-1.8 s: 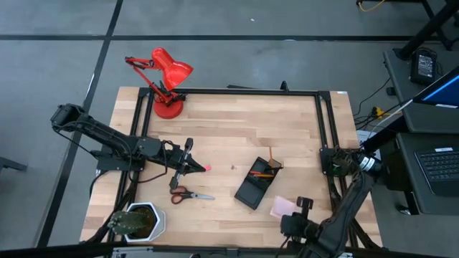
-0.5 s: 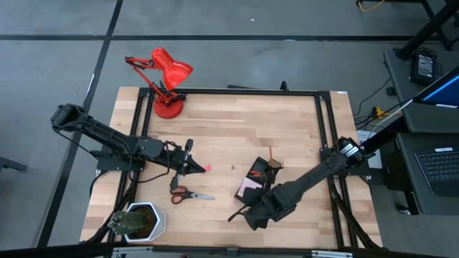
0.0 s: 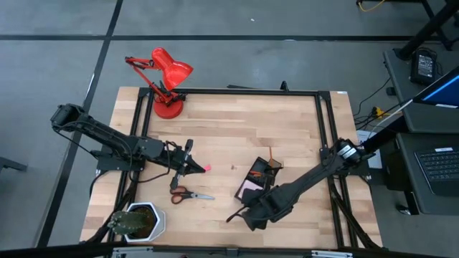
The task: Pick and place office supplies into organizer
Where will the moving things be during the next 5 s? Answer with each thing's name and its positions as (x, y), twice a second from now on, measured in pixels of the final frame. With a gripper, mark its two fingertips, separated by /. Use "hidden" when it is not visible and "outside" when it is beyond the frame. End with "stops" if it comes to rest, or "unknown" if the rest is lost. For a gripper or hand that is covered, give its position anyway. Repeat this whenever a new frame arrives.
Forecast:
pink sticky note pad: (250, 191) (251, 193) (250, 193) (249, 193) (248, 193) (248, 194) (250, 196) (250, 197) (249, 198) (246, 202) (246, 203)
robot's right gripper: (255, 199)/(255, 199) (255, 201)/(255, 201) (254, 201)/(254, 201) (252, 203)/(252, 202) (252, 205)/(252, 203) (252, 205)/(252, 203) (254, 204)/(254, 200) (251, 205)/(251, 204) (250, 207)/(250, 206) (248, 211)/(248, 211) (243, 210)/(243, 209)

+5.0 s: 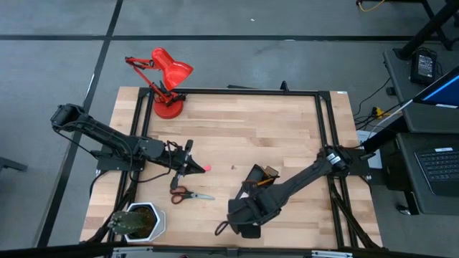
robot's right gripper: (243, 210)/(243, 209) (233, 212)/(233, 212) (237, 200)/(237, 200) (234, 190)/(234, 190) (240, 185)/(240, 185) (251, 166)/(251, 166) (257, 150)/(257, 150) (255, 138)/(255, 138) (255, 148)/(255, 148) (247, 145)/(247, 145) (237, 146)/(237, 146)

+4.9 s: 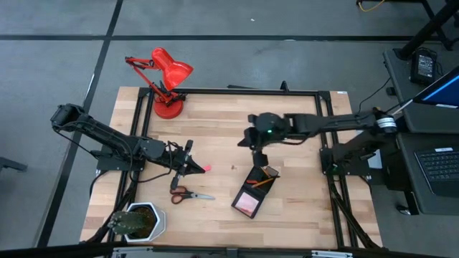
robot's right gripper: (238, 145)/(238, 145) (235, 149)/(235, 149) (233, 151)/(233, 151) (232, 155)/(232, 153) (233, 163)/(234, 156) (232, 168)/(233, 159) (233, 171)/(234, 163) (232, 171)/(234, 163) (232, 171)/(234, 163) (233, 168)/(234, 165) (235, 168)/(235, 166)

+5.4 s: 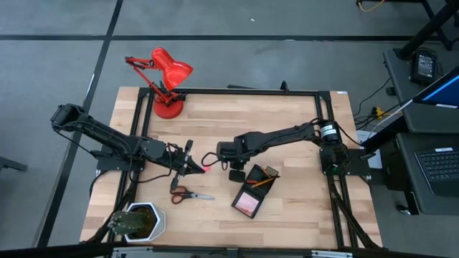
robot's right gripper: (233, 166)/(234, 163) (239, 165)/(240, 162) (247, 169)/(247, 166) (251, 174)/(252, 171) (253, 173)/(252, 170) (254, 173)/(254, 170) (255, 174)/(255, 170) (257, 176)/(257, 173) (256, 175)/(256, 172) (257, 178)/(258, 174) (255, 178)/(256, 170)

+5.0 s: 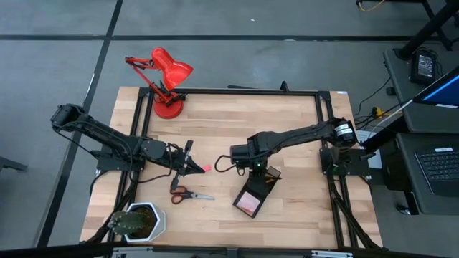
robot's left gripper: (205, 172)/(205, 173) (205, 172)/(205, 173) (205, 172)/(205, 173) (205, 172)/(205, 173) (205, 172)/(205, 173) (205, 172)/(205, 173) (205, 172)/(205, 173) (206, 168)/(206, 169) (206, 169)/(206, 169) (208, 160)/(208, 161) (214, 153)/(214, 153)
robot's right gripper: (255, 178)/(256, 170) (248, 163)/(248, 158) (253, 151)/(253, 150) (266, 146)/(266, 146) (269, 151)/(269, 151) stops

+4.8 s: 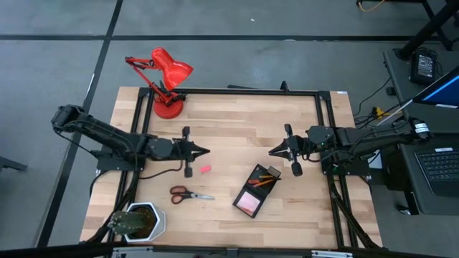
pink eraser: (206, 168) (206, 168) (206, 168) (206, 168) hidden hidden hidden hidden hidden (243, 169) (248, 171)
robot's left gripper: (210, 151)/(210, 152) (210, 155)/(210, 155) (208, 152)/(209, 157) (205, 158)/(206, 166) (203, 164)/(205, 172) (203, 166)/(205, 174) (204, 169)/(204, 172) (207, 168)/(207, 170) (224, 164)/(224, 166) (243, 168)/(242, 170) (251, 169)/(250, 172)

